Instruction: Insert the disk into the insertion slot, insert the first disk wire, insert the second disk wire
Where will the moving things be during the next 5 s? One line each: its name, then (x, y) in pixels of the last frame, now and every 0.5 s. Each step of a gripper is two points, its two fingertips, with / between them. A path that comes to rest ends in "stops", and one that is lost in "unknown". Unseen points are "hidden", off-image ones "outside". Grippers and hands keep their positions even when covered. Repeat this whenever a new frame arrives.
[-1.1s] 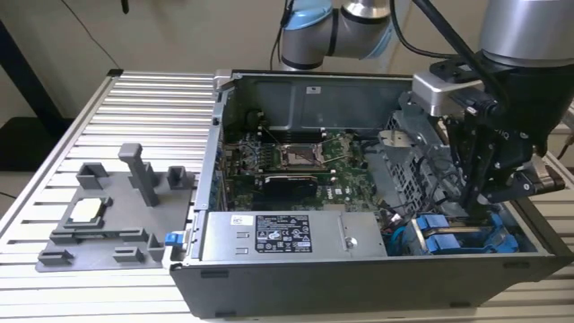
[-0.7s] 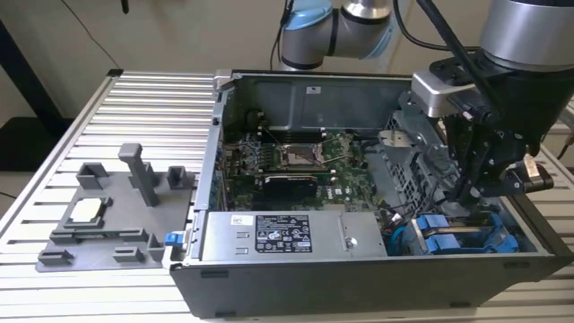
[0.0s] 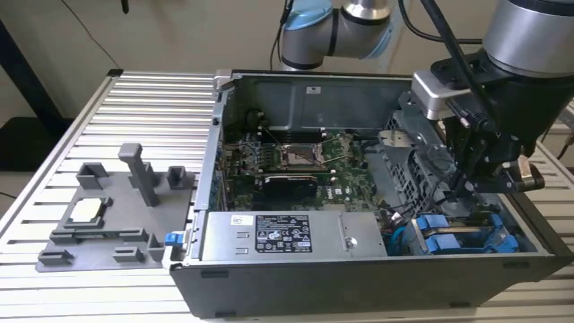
gripper: (459, 188)/(462, 192) (459, 189)/(462, 193) (460, 191)/(462, 195) (464, 195)/(466, 199) (467, 200)/(469, 204) (467, 202)/(470, 207) (465, 204)/(468, 209) (463, 204)/(466, 209) (464, 206)/(467, 210) stops

